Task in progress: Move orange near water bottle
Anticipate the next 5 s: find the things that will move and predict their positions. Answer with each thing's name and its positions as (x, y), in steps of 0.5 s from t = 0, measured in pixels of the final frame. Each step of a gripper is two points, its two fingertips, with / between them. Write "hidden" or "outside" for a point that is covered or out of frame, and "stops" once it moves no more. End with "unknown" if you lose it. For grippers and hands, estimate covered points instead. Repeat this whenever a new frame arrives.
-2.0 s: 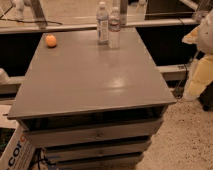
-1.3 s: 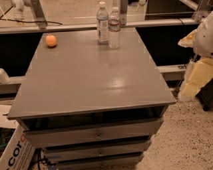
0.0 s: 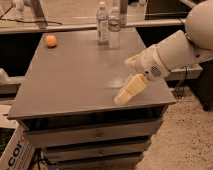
robot gripper with yellow fingers: (118, 102)/(125, 62) (116, 100)/(125, 61) (103, 92)/(117, 56) (89, 84)/(107, 52) (78, 78)/(98, 49) (67, 72)/(89, 46) (61, 70)/(84, 45) (55, 66)/(79, 42) (51, 61)/(76, 39) (46, 57)/(72, 37) (41, 53)/(67, 35)

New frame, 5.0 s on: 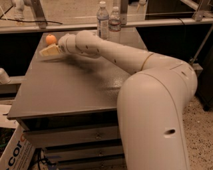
orange: (51, 41) (51, 40) (51, 40) (51, 40) (53, 40) (56, 39) (61, 39) (74, 43) (89, 48) (100, 51) (105, 49)
robot gripper with yellow fingers: (41, 53)/(67, 35) (39, 50)/(65, 34) (38, 48)/(63, 35) (39, 46)/(61, 35) (44, 43)/(59, 36) (49, 42)/(60, 37) (54, 42)/(66, 36) (67, 46)/(80, 40) (81, 51)/(95, 45) (91, 53)/(106, 48) (96, 51)/(111, 46)

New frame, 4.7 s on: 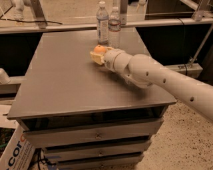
orange: (100, 51) (107, 48) (111, 47) (114, 46) (117, 45) (118, 46) (119, 47) stops
robot gripper with yellow fingers: (91, 53)/(106, 48) (98, 50)/(113, 45) (103, 49)/(117, 43) (106, 48)/(120, 42) (110, 47)/(123, 42) (110, 48)/(124, 43) (111, 49)/(125, 43) (111, 49)/(126, 43) (107, 51)/(131, 42) (105, 53)/(137, 39) (109, 49)/(141, 35)

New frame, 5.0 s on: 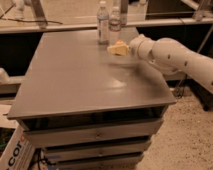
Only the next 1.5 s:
robot gripper with yellow fingers: (109, 49)/(141, 35) (113, 51)/(146, 36) (117, 53)/(150, 37) (120, 54)/(153, 38)

